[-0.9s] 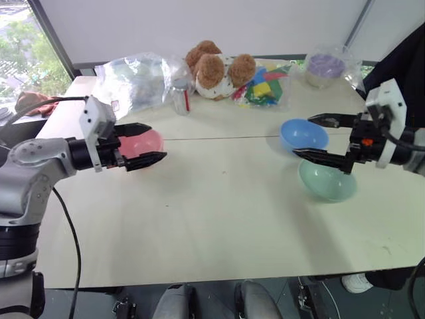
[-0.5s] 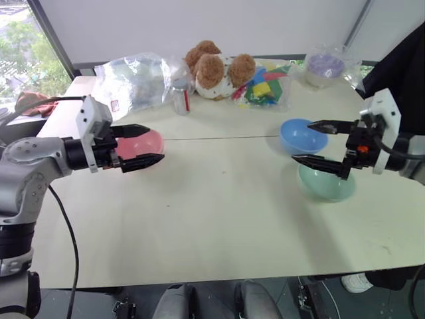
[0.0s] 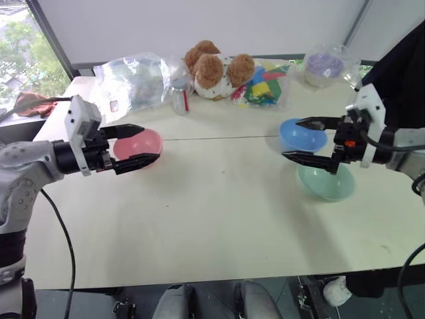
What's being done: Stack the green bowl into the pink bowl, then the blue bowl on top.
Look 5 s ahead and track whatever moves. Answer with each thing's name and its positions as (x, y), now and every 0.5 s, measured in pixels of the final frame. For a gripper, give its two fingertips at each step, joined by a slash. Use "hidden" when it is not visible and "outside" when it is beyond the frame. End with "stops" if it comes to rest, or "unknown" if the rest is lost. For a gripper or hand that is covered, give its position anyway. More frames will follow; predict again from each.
pink bowl: (139, 149) (140, 147) (140, 146) (192, 154) (224, 167) (218, 171) (218, 171) (218, 171) (215, 171) stops
green bowl: (327, 179) (329, 180) (331, 180) (331, 180) (331, 180) (331, 180) (330, 180) (327, 177) (252, 162) (216, 164) (214, 169)
left gripper: (145, 128)/(160, 155) (145, 139)/(157, 158) (145, 150)/(154, 161) (188, 166)/(193, 175) (220, 173)/(218, 189) (227, 156)/(213, 186) (177, 130)/(177, 160) (147, 120)/(157, 149) (136, 117)/(150, 144) (133, 118)/(148, 145) (136, 124)/(152, 151)
right gripper: (296, 123)/(281, 154) (296, 126)/(281, 156) (296, 129)/(281, 159) (303, 130)/(287, 160) (311, 134)/(294, 164) (315, 143)/(296, 171) (317, 178)/(303, 198) (321, 187)/(309, 195) (255, 176)/(248, 186) (219, 171)/(222, 192) (222, 160)/(230, 189)

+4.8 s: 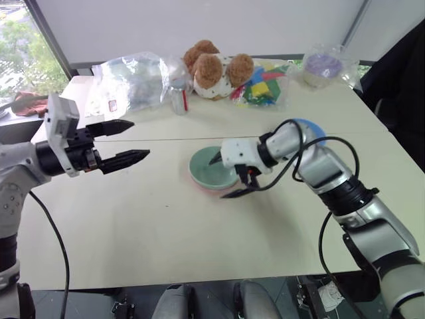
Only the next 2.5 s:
blue bowl: (302, 138) (300, 135) (298, 132) (256, 126) (230, 143) (218, 165)
left gripper: (135, 124)/(151, 151) (138, 124)/(154, 151) (141, 124)/(157, 151) (145, 123)/(159, 150) (145, 127)/(160, 154) (145, 132)/(161, 159)
right gripper: (209, 164)/(219, 197) (243, 155)/(246, 177) (277, 146)/(273, 158) (259, 141)/(251, 151) (234, 140)/(235, 162) (220, 138)/(231, 171)

